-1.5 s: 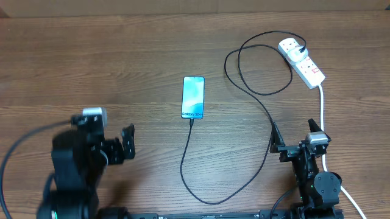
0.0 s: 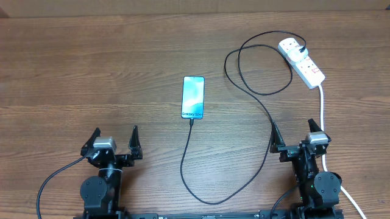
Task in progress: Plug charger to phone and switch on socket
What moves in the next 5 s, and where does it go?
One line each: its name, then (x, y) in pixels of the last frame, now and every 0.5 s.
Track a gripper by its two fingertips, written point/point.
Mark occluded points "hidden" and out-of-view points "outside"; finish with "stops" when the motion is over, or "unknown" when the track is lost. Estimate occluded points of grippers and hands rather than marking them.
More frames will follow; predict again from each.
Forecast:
robot's left gripper: (100, 129)/(133, 127) (92, 131)/(126, 126) stops

